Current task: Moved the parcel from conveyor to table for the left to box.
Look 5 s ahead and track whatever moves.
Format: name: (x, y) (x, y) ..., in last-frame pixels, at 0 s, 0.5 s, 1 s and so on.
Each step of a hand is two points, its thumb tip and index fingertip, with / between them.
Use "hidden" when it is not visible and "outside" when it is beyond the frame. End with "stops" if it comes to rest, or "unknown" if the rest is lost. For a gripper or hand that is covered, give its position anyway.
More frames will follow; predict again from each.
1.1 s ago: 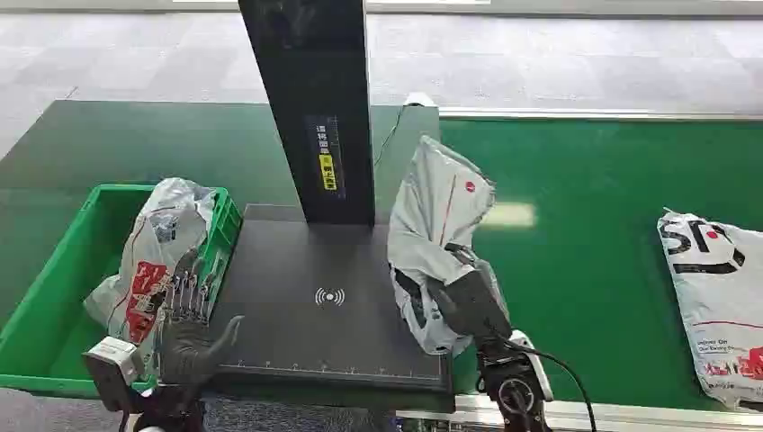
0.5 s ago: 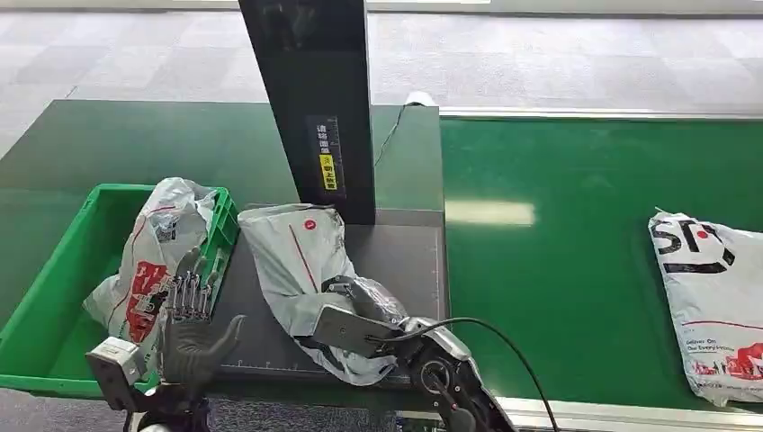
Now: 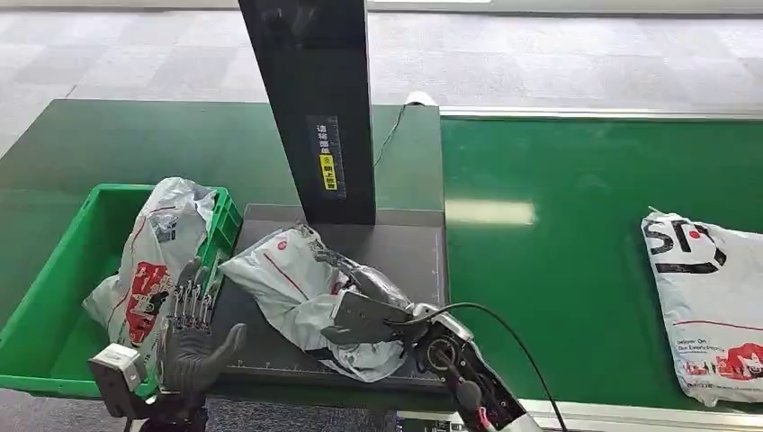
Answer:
crumpled white plastic parcel: (316, 302) (319, 304) (322, 306) (324, 303) (326, 298) (329, 292) (277, 267) (212, 237) (157, 229) (116, 255) (117, 255)
flat white SF parcel: (728, 310) (720, 310) (712, 309) (704, 309) (697, 310) (689, 310) (683, 309) (676, 308) (670, 308) (663, 308) (655, 307)
left robot hand: (242, 326)/(218, 261) (248, 328)/(224, 267) (272, 333)/(245, 266) (303, 334)/(274, 255) (317, 326)/(295, 261) (330, 318)/(316, 267) (286, 288)/(272, 250) (228, 253)/(211, 226) (179, 238)/(156, 220) (145, 254)/(111, 239) (143, 252)/(101, 236)
right robot hand: (323, 332)/(310, 245) (337, 330)/(336, 232) (372, 300)/(396, 204) (405, 275)/(453, 187) (419, 276)/(473, 191) (432, 277)/(493, 194) (436, 277)/(498, 196) (437, 277)/(499, 197) (437, 281)/(498, 200) (435, 290)/(495, 206) (432, 291)/(491, 206)

